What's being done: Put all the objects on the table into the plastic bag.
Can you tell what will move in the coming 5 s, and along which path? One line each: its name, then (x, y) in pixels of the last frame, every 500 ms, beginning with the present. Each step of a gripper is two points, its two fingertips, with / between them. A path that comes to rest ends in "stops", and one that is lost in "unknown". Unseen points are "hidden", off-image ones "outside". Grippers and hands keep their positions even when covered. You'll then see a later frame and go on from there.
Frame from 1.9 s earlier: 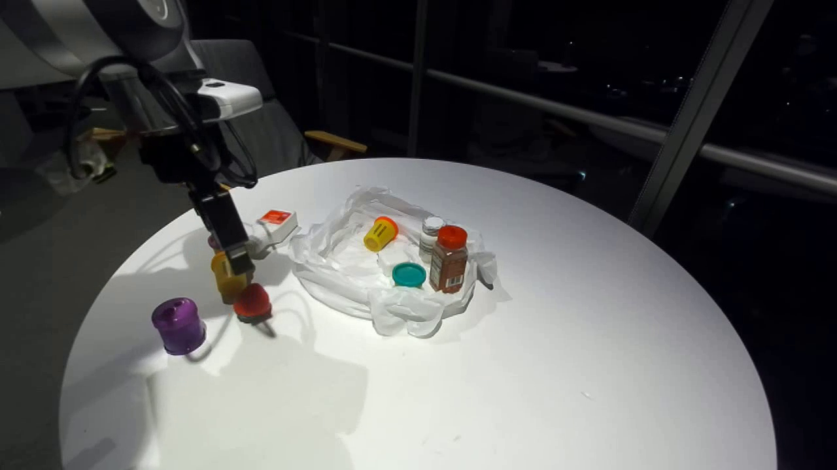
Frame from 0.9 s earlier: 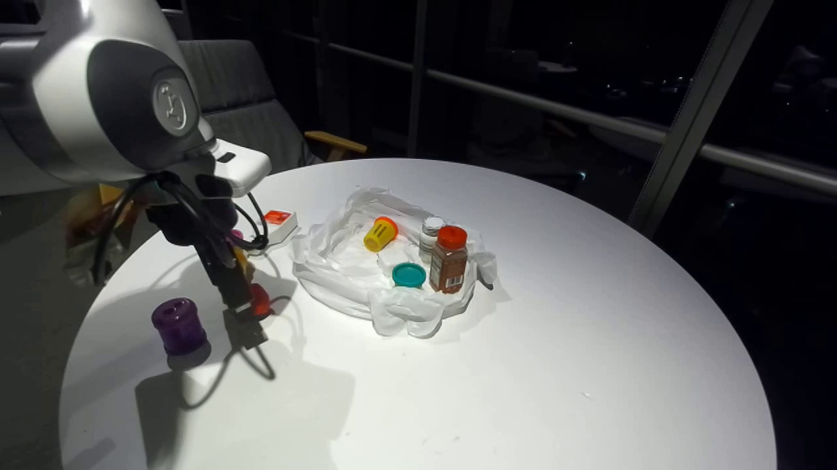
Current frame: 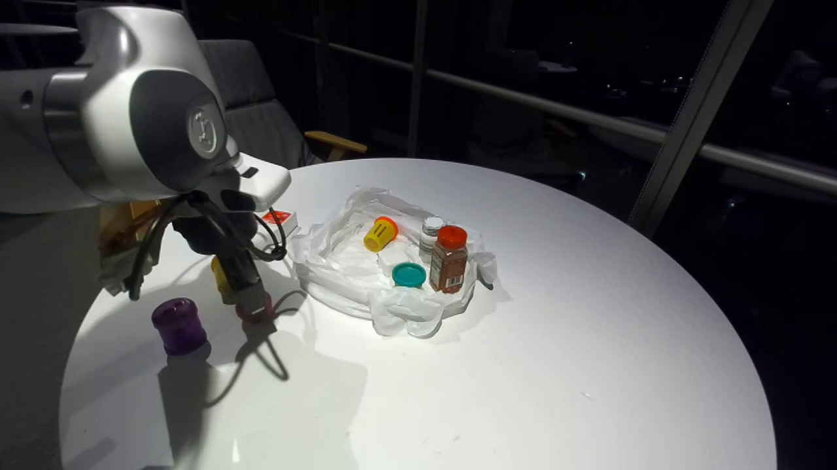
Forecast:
red toy strawberry: (254, 305) (289, 251) (342, 240) (364, 263) (369, 278) stops
purple plastic container: (179, 326) (179, 326) (179, 326) (179, 326) (179, 326) (179, 326) (179, 326) (179, 326) (183, 326) (201, 319) (286, 213)
gripper: (260, 317)/(249, 299) (293, 254)/(283, 239) (355, 247)/(346, 232) (370, 272)/(360, 254) (362, 262)/(346, 235) (241, 260)/(233, 239) (206, 294)/(198, 265) (174, 323)/(165, 287) (172, 335)/(164, 305) (193, 328)/(186, 308) (292, 206)/(282, 196)

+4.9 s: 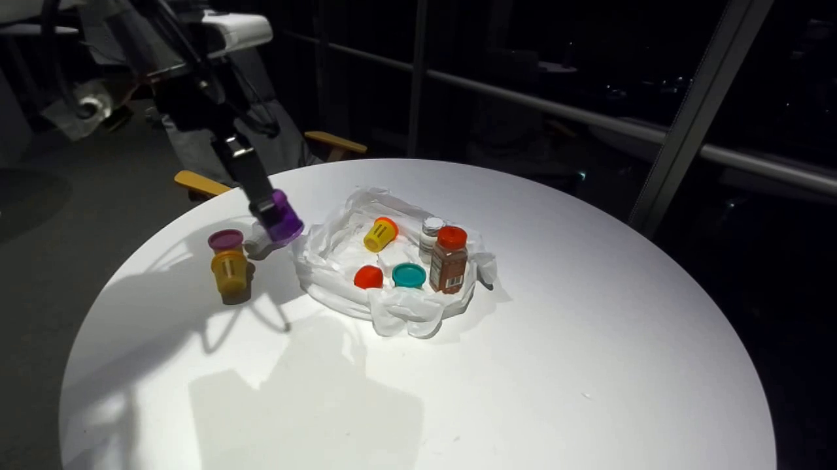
purple plastic container: (277, 217) (340, 191) (337, 232) (337, 241) (337, 248) stops
yellow tub with pink lid: (229, 249) (229, 249) (229, 249) (229, 249) (229, 249) (229, 249) (229, 249) (243, 239) (286, 213) (329, 186) (382, 184)
gripper: (278, 220)/(268, 209) (341, 195)/(331, 184) (337, 239)/(330, 224) (339, 258)/(330, 239) (303, 216)/(290, 200) (241, 215)/(219, 202) (235, 246)/(202, 237) (238, 248)/(216, 244) (257, 239)/(238, 236) (323, 185)/(306, 184) (387, 186)/(372, 183)

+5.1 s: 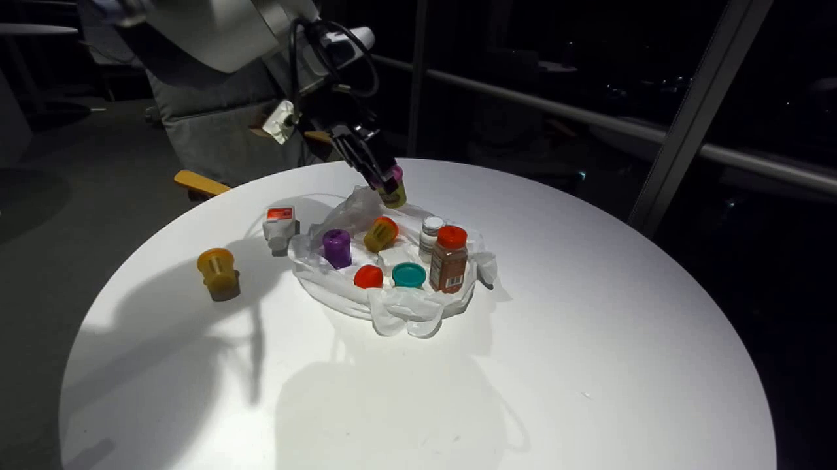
yellow tub with pink lid: (390, 187) (411, 220) (415, 228) stops
yellow tub with yellow lid: (218, 270) (218, 270) (218, 270) (218, 270) (218, 270) (218, 270) (218, 270) (218, 270) (220, 270) (266, 216) (320, 219)
gripper: (394, 191)/(380, 187) (414, 226)/(402, 218) (419, 230)/(407, 220) (399, 191)/(380, 181) (275, 190)/(250, 188) (197, 243)/(153, 242) (209, 257)/(152, 269) (230, 254)/(174, 273) (236, 264)/(206, 274) (278, 217)/(257, 223) (351, 180)/(333, 183)

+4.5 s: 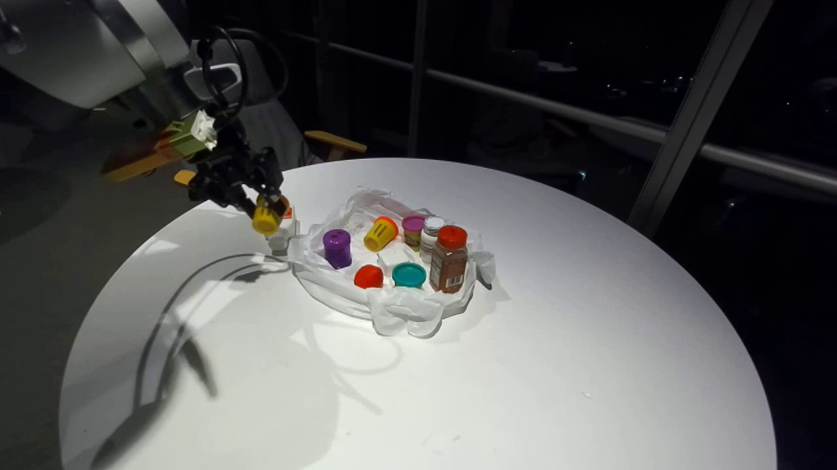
yellow tub with yellow lid: (269, 213) (324, 220) (378, 227) (404, 236) (409, 243) stops
white bottle with red label: (279, 227) (279, 227) (279, 227) (279, 227) (279, 227) (279, 227) (279, 227) (278, 227) (282, 203) (320, 170) (371, 179)
gripper: (282, 211)/(261, 217) (356, 181)/(338, 183) (403, 219)/(388, 217) (403, 221)/(379, 214) (327, 173)/(299, 171) (287, 209)/(249, 215) (297, 228)/(253, 243) (294, 234)/(268, 244) (285, 224)/(268, 229) (315, 170)/(300, 174) (371, 204)/(358, 205)

